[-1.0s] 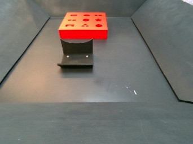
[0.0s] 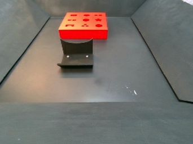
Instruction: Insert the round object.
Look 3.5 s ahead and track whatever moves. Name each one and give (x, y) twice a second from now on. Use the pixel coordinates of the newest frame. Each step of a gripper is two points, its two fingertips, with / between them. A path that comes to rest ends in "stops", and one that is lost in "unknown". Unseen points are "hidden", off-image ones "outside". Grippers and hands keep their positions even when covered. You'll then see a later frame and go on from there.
green cylindrical peg: hidden hidden (84, 2) (83, 6) (84, 9) (86, 10) (87, 12) (86, 14)
robot gripper: outside outside outside outside (80, 5)/(88, 6) (81, 7)/(90, 8) (83, 9)/(91, 10) (82, 13)/(90, 13)

